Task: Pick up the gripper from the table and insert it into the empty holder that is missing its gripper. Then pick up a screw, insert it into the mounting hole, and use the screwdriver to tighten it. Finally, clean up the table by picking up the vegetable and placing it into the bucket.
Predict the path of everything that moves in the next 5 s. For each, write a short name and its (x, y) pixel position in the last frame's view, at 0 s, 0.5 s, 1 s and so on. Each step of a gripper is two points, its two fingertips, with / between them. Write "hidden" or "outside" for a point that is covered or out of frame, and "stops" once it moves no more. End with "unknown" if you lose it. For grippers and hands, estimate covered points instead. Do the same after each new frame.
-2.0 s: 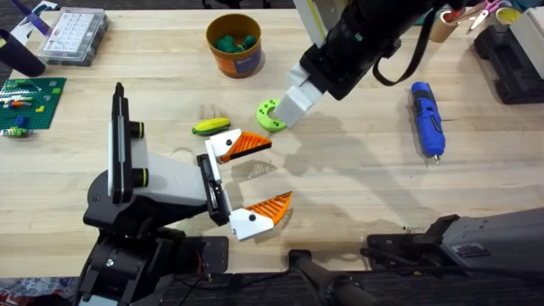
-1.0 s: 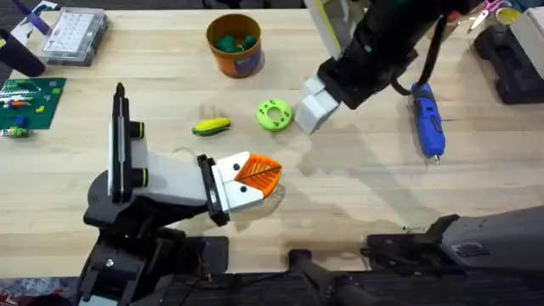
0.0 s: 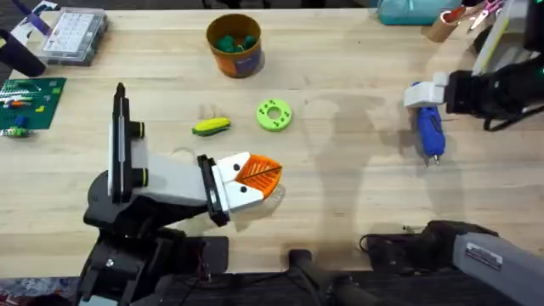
blue electric screwdriver: (428, 121) (428, 121) (428, 121) (428, 121) (429, 121) (434, 119) (446, 110) (458, 97) (474, 63) (454, 38) (411, 20)
right gripper: (405, 111)/(450, 112) (408, 109)/(448, 107) (401, 109)/(439, 104) (395, 110)/(434, 105) (404, 108)/(431, 102) (415, 102)/(432, 98) (425, 91)/(443, 87) (437, 73)/(456, 70) (460, 25)/(481, 26) outside outside

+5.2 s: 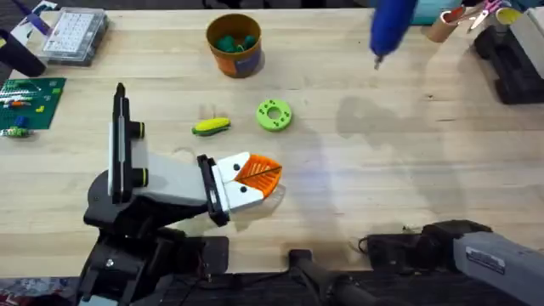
blue electric screwdriver: (394, 13) (332, 18) (271, 23) (233, 38) (211, 59) (197, 77) (196, 87) (193, 86) (193, 86) (191, 89) (192, 93)
right gripper: outside outside outside outside outside (165, 78)/(176, 44) (171, 93)/(179, 56) (169, 93)/(176, 56) (169, 93)/(176, 56) (167, 97)/(173, 60) (167, 98)/(173, 63)

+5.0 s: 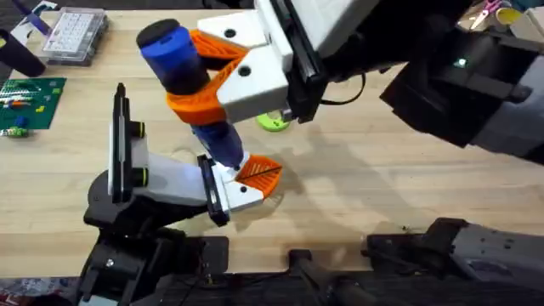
blue electric screwdriver: (192, 93) (187, 85) (190, 86) (194, 88) (196, 90) (194, 80) (189, 37) (228, 22) (296, 30) (323, 43) (329, 46)
right gripper: (167, 98)/(173, 63) (162, 90)/(168, 54) (164, 88)/(171, 54) (168, 89)/(176, 57) (169, 90)/(177, 59) (164, 75)/(173, 46) (145, 27)/(156, 2) outside (272, 26)/(280, 14) (307, 50)/(311, 32) (309, 67)/(312, 26)

